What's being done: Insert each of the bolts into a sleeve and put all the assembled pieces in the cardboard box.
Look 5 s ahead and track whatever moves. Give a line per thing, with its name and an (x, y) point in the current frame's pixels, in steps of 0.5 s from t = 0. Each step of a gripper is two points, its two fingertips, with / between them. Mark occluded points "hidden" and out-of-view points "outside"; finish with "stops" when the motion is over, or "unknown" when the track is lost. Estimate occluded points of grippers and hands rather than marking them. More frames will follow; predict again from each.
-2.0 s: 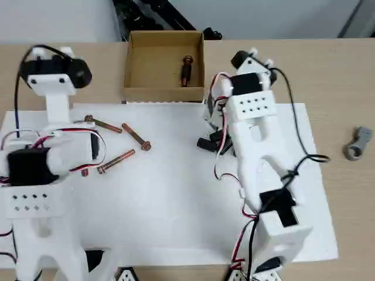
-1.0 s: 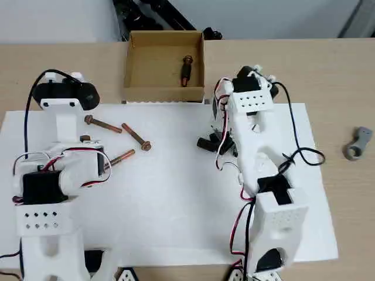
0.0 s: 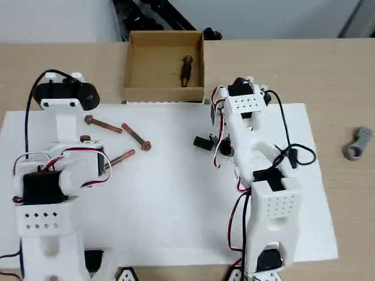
copper flange bolt: (87, 160) (87, 159) (87, 157) (83, 136) (122, 110) (151, 107) (175, 111) (177, 111) (180, 111) (212, 114) (219, 101)
black sleeve: (226, 148) (231, 119) (236, 90) (288, 131) (268, 125) (244, 127) (224, 133) (223, 134) stops
left gripper: (83, 149)/(91, 149) (82, 146)/(91, 146) (82, 144)/(90, 144) (76, 121)/(86, 119) (116, 90)/(127, 87) (146, 88)/(159, 84) (171, 93)/(186, 88) (175, 93)/(190, 86) (178, 93)/(193, 85) (211, 97)/(226, 95) (216, 83)/(233, 81)
right gripper: (219, 145)/(233, 152) (223, 120)/(239, 124) (227, 95)/(245, 95) (276, 129)/(300, 130) (258, 122)/(277, 121) (235, 124)/(253, 122) (214, 132)/(232, 129) (213, 133)/(231, 130) (212, 134)/(230, 131) (212, 136)/(230, 132) (208, 138)/(226, 134)

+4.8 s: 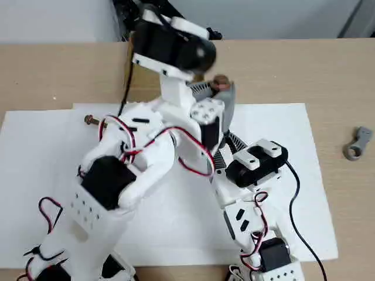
copper flange bolt: (217, 105) (222, 95) (220, 107) (216, 104) (216, 107) (215, 110) (214, 118) (214, 127) (212, 135) (212, 135) (213, 122)
black sleeve: (222, 137) hidden hidden hidden hidden hidden hidden hidden hidden hidden (213, 122)
left gripper: (214, 86)/(231, 84) (219, 77)/(235, 77) (216, 91)/(232, 92) (213, 87)/(228, 88) (212, 91)/(227, 91) (211, 93)/(227, 93) (210, 101)/(226, 102) (209, 110)/(225, 111) (207, 109)/(224, 113) (180, 97)/(196, 101) (114, 76)/(125, 74)
right gripper: (212, 136)/(230, 132) (202, 140)/(220, 136) (202, 140)/(220, 136) (202, 140)/(220, 136) (202, 140)/(220, 136) (202, 139)/(219, 135) (202, 140)/(219, 136) (202, 140)/(220, 136) (202, 140)/(220, 136) (203, 133)/(220, 129) (204, 115)/(221, 111)

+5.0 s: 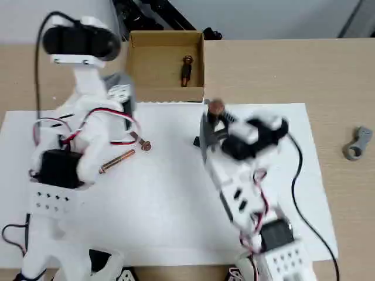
copper flange bolt: (213, 122) (195, 59) (188, 60) (191, 63) (195, 64) stops
black sleeve: (213, 122) (195, 61) (188, 64) hidden hidden (195, 73) stops
copper flange bolt: hidden (103, 125) (103, 125) (103, 125) (103, 125) (103, 125) (103, 125) (100, 131) (93, 136) (87, 141) (83, 144)
bolt with black sleeve: (186, 71) (186, 71) hidden (172, 68) stops
left gripper: (114, 76)/(125, 74) (88, 108)/(99, 108) (83, 119)/(91, 118) (73, 124)/(84, 121) (81, 135)/(100, 118) (91, 133)/(105, 116) (94, 135)/(105, 121) (93, 132)/(99, 126) (85, 135)/(92, 129) (77, 138)/(85, 132) (71, 139)/(80, 133)
right gripper: (204, 115)/(221, 111) (189, 56)/(202, 55) (180, 57)/(193, 57) (179, 60)/(195, 59) (193, 50)/(209, 51) (197, 68)/(214, 67) (197, 68)/(214, 67) (202, 77)/(220, 78) (206, 95)/(223, 101) (210, 112)/(226, 125) (211, 122)/(227, 141)

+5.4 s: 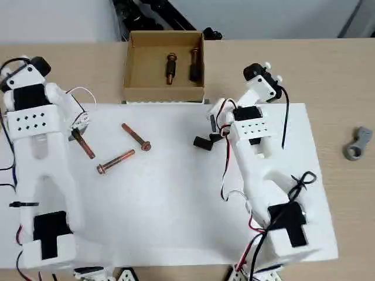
copper flange bolt: (83, 143) (84, 146) (84, 146) (84, 146) (84, 145) (106, 132) (145, 110) (183, 88) (200, 96) (200, 111) (199, 109)
black sleeve: (219, 135) (219, 135) (218, 136) (216, 143) hidden hidden hidden (197, 145) stops
black sleeve: (203, 143) (203, 143) (203, 143) (202, 149) (192, 164) (185, 172) stops
left gripper: (71, 139)/(80, 133) (73, 142)/(81, 136) (73, 142)/(81, 136) (73, 142)/(81, 136) (72, 140)/(81, 135) (96, 124)/(107, 121) (136, 99)/(151, 99) (177, 74)/(194, 76) (194, 83)/(211, 86) (196, 99)/(212, 101) (194, 95)/(211, 96)
right gripper: (209, 118)/(227, 140) (208, 133)/(223, 146) (206, 136)/(221, 146) (205, 139)/(220, 147) (206, 134)/(220, 141) (203, 134)/(217, 139) (197, 140)/(212, 141) (191, 147)/(208, 143) (188, 149)/(206, 143) stops

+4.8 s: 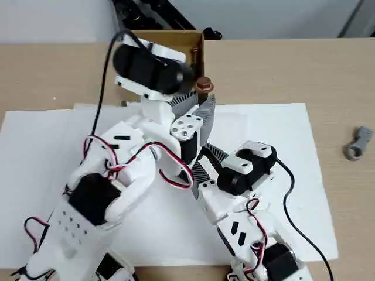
copper flange bolt: (200, 109) (196, 109) (192, 110) (194, 111) (197, 111) (199, 114) (198, 127) (197, 145) (195, 124) (190, 81) (186, 70)
black sleeve: (197, 146) (197, 146) (197, 146) (197, 146) (196, 146) (196, 146) hidden hidden (195, 124) (191, 85) hidden
left gripper: (196, 95)/(213, 95) (191, 95)/(208, 96) (187, 95)/(203, 97) (188, 98)/(204, 99) (192, 100)/(207, 101) (194, 104)/(209, 106) (193, 115)/(212, 120) (180, 121)/(210, 129) (139, 112)/(170, 114) (98, 117)/(121, 114) (97, 136)/(117, 130)
right gripper: (188, 149)/(206, 143) (188, 150)/(205, 144) (188, 150)/(205, 144) (187, 150)/(205, 144) (187, 150)/(204, 144) (186, 151)/(204, 144) (186, 152)/(204, 145) (188, 151)/(205, 145) (186, 124)/(203, 120) (181, 77)/(198, 76) (179, 59)/(196, 61)

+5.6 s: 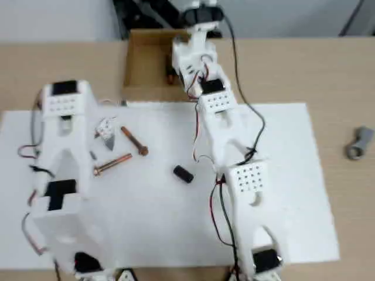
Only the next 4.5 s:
copper flange bolt: (182, 56) (176, 63) hidden hidden hidden hidden hidden hidden hidden hidden
left gripper: (95, 158)/(112, 150) (89, 173)/(104, 163) (88, 171)/(103, 161) (89, 169)/(103, 160) (87, 152)/(102, 145) (92, 171)/(105, 166) (96, 183)/(106, 181) (97, 175)/(107, 173) (99, 170)/(109, 170) (102, 165)/(112, 166)

